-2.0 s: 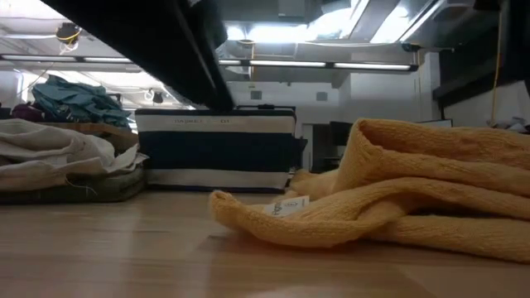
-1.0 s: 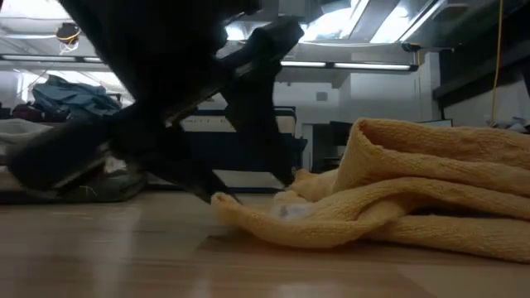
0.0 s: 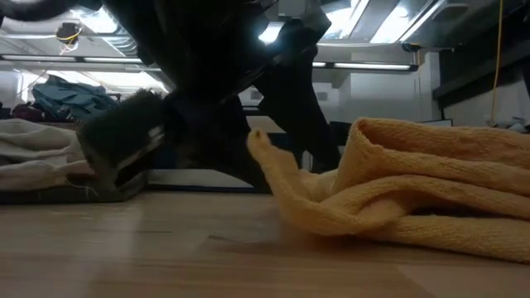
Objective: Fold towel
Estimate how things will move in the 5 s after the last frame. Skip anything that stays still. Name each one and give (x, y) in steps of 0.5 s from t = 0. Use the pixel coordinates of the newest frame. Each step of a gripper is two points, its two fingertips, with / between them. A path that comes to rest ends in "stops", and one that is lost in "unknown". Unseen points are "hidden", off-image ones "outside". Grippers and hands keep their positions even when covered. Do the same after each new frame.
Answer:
yellow towel: (417, 186) (418, 185) (414, 174) (373, 141) (282, 149) (265, 149) (265, 149) (387, 104) (392, 107) (377, 107) (322, 114)
left gripper: (302, 202)/(342, 175) (335, 191)/(358, 170) (319, 176)/(331, 166) (331, 58)/(340, 54) outside outside outside (330, 13)/(339, 9) (341, 15)/(349, 11) (331, 7)/(340, 3) outside

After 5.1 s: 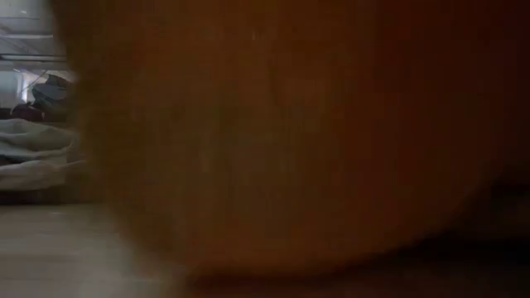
yellow towel: (311, 116) (282, 128) (273, 132) (269, 137) (335, 112) (402, 137) (404, 150) (418, 153) (451, 170) (468, 182) (470, 184)
left gripper: outside outside outside outside outside outside outside (377, 0)/(381, 0) (372, 24)/(383, 0) (345, 60)/(369, 25) (383, 18)/(388, 0)
right gripper: outside outside outside outside outside (397, 54)/(406, 58) (415, 43)/(422, 47) (460, 2)/(464, 8) outside outside outside

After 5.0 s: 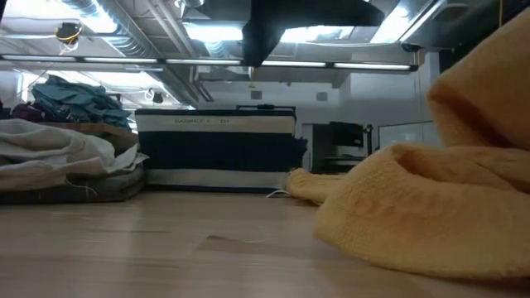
yellow towel: (470, 184) (470, 185) (470, 185) (478, 179) (484, 174) stops
left gripper: (383, 18)/(388, 0) (335, 83)/(349, 61) (320, 168)/(330, 151) (433, 111)/(434, 77) (528, 73)/(524, 23) (528, 64)/(528, 31) (528, 49)/(528, 27) stops

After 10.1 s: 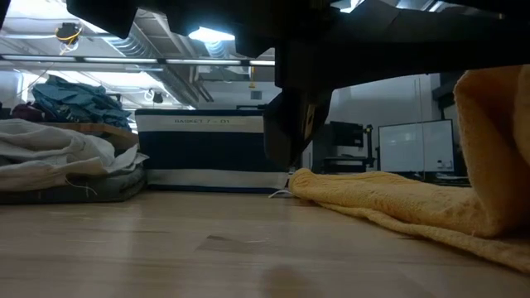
yellow towel: (484, 175) (482, 169) (476, 189) (472, 209) stops
left gripper: (528, 47)/(528, 27) (528, 48)/(528, 27) (528, 52)/(528, 17) (521, 85)/(528, 6) (469, 166)/(515, 79) (429, 215)/(498, 146) (427, 213)/(489, 149) (427, 213)/(485, 151) (424, 218)/(474, 157) (426, 218)/(472, 157) (448, 215)/(495, 149)

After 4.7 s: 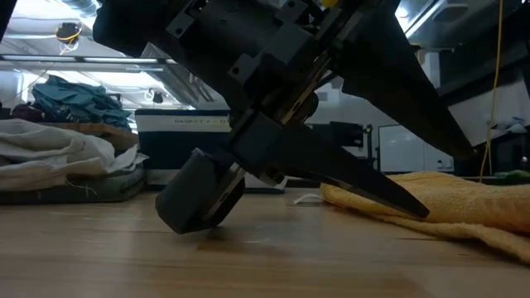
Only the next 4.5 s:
yellow towel: (472, 209) (472, 209) (472, 209) (472, 209) (468, 212) (462, 212) (458, 207) (462, 191) (470, 168) (480, 152)
left gripper: (428, 214)/(474, 156) (465, 216)/(513, 144) (451, 214)/(487, 161) (454, 218)/(490, 162) (491, 214)/(515, 153) (510, 209)/(528, 147) (518, 197)/(528, 134) (523, 148)/(528, 85) (441, 110)/(465, 62) (304, 156)/(338, 130)

